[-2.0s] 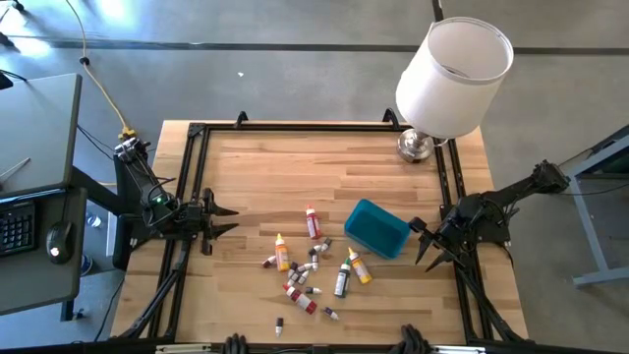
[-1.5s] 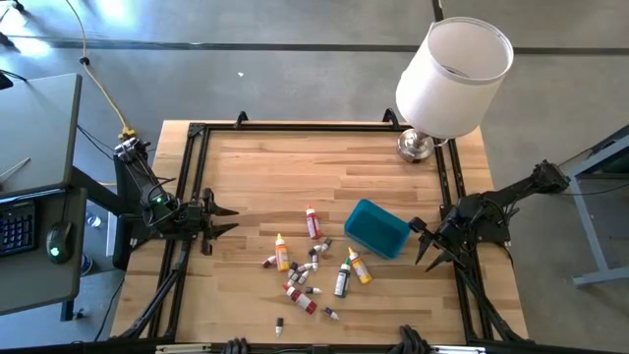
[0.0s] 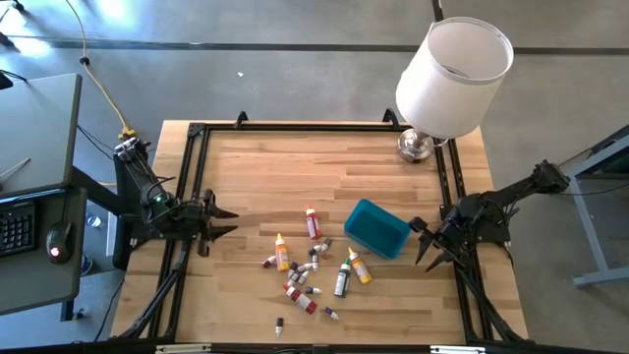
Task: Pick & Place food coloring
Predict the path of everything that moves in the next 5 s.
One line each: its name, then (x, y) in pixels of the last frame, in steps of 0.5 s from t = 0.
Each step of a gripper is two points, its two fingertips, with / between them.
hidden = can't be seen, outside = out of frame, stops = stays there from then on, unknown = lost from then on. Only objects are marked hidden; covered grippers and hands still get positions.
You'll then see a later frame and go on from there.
robot's left gripper: (238, 217)/(237, 227) (237, 217)/(237, 227) (237, 211)/(237, 221) (237, 212)/(237, 222) (237, 209)/(237, 219) (235, 202)/(237, 212) (228, 186)/(231, 194) (220, 173)/(223, 180) (217, 168)/(221, 176) (210, 156)/(215, 165) (226, 192)/(227, 199)
robot's right gripper: (425, 271)/(417, 264) (425, 270)/(417, 263) (426, 270)/(419, 263) (429, 264)/(423, 256) (411, 204)/(411, 193) (412, 178)/(415, 170) (389, 183)/(392, 175) (328, 183)/(333, 177) (312, 203)/(317, 199) (311, 200)/(317, 196) (305, 198)/(311, 194)

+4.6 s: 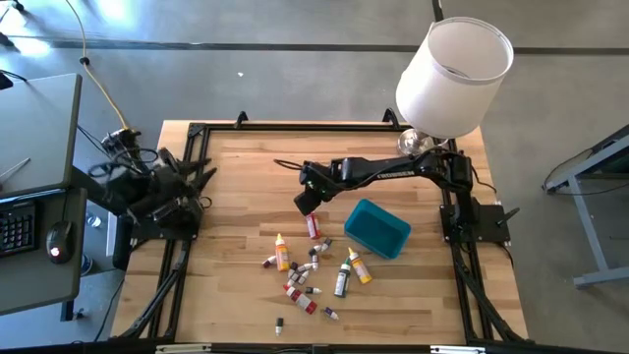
red food coloring bottle: (313, 223) (313, 223) (313, 223) (317, 216) (321, 212) (325, 207) (332, 188) (375, 200) (360, 200) (362, 205) (365, 209)
robot's left gripper: (213, 161)/(218, 169) (227, 197)/(228, 204) (258, 193)/(259, 206) (265, 175)/(269, 189) stops
robot's right gripper: (310, 200)/(316, 196) (306, 198)/(312, 194) (309, 209)/(316, 206) (310, 207)/(316, 203) (312, 207)/(317, 202) (308, 206)/(312, 202) (330, 184)/(335, 177) (370, 192)/(376, 187) (350, 194)/(355, 188) (359, 197)/(363, 191) (356, 206)/(358, 200)

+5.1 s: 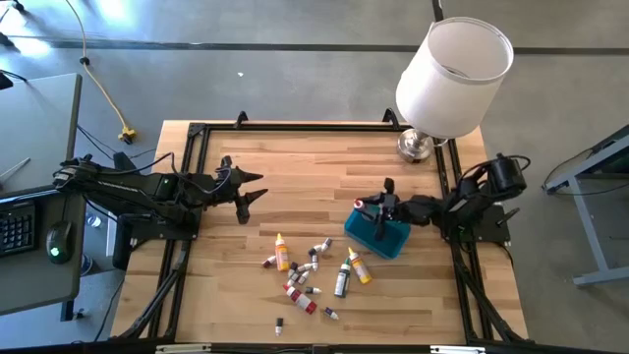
red food coloring bottle: (366, 210) (364, 205) (364, 204) (360, 198) (357, 193) (361, 195) (361, 195) (348, 189) (347, 190) (355, 193) (361, 194)
teal plastic container: (377, 228) (375, 221) (374, 221) (371, 217) (368, 213) (368, 213) (367, 212) (362, 211) stops
robot's right gripper: (355, 208)/(356, 201) (355, 203)/(357, 194) (355, 200)/(358, 192) (345, 198)/(347, 192) (349, 187)/(351, 180) (369, 191)/(372, 185) (352, 193)/(354, 186) (336, 187)/(339, 181) (339, 188)/(341, 181) (348, 188)/(350, 181) (351, 189)/(353, 183)

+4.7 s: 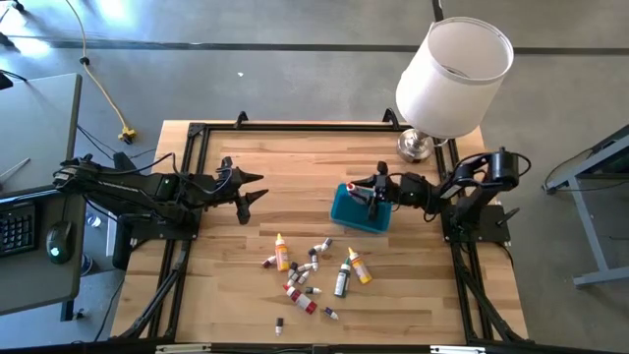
red food coloring bottle: (358, 194) (363, 195) (372, 198) (384, 203) (382, 194) (373, 190) (363, 188) stops
teal plastic container: (361, 207) (361, 207) (362, 208) (366, 209) (375, 208) (376, 205) (377, 202) stops
robot's right gripper: (349, 191)/(351, 184) (353, 189)/(355, 182) (362, 194)/(363, 188) (376, 199)/(378, 193) (379, 191)/(381, 184) (375, 184)/(377, 177) (361, 185)/(364, 178) (357, 183)/(360, 176) (356, 183)/(361, 172) (355, 184)/(359, 171) (353, 236)/(358, 225)

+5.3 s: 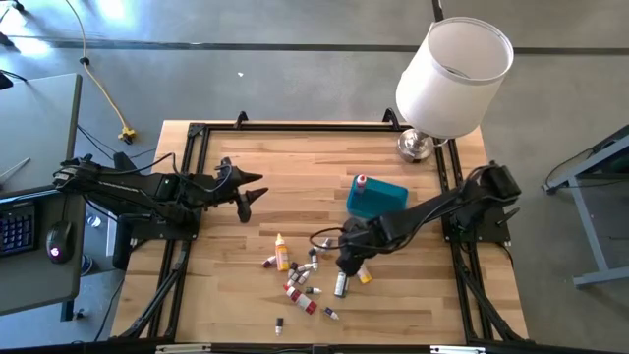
yellow food coloring bottle: (360, 266) (363, 270) (366, 273) (369, 274) (370, 274) (371, 275) (376, 276) (379, 276) (376, 274) (362, 252) (371, 192)
robot's right gripper: (350, 257)/(359, 248) (351, 259)/(361, 251) (354, 255)/(358, 251) (352, 252)/(354, 248) (356, 263)/(362, 254) (358, 265)/(364, 257) (361, 268)/(366, 262) (367, 270)/(374, 260) (368, 267)/(372, 262) (338, 245)/(340, 238) (352, 191)/(358, 185)

